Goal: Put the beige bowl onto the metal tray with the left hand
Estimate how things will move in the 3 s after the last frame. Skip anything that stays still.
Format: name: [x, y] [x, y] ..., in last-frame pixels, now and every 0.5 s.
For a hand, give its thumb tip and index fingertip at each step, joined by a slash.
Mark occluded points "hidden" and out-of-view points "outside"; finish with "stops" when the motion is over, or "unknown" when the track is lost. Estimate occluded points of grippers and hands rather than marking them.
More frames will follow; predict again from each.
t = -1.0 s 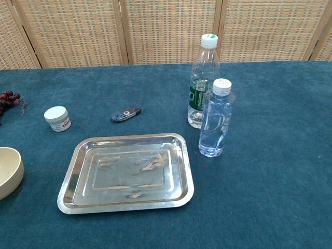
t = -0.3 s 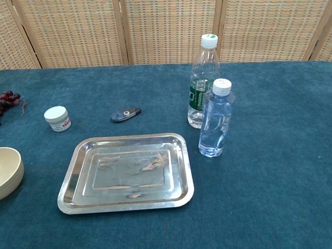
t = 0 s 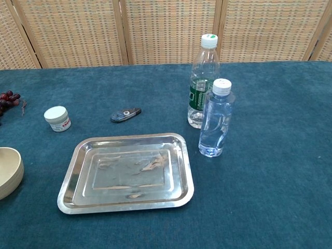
beige bowl: [0, 174] [1, 172] [1, 152] [60, 134] [109, 157] [118, 164] [118, 163]
five-fingered robot hand: outside outside outside [34, 153]/[39, 144] [81, 172]/[90, 162] [77, 172]/[102, 140] [49, 149]/[85, 78]

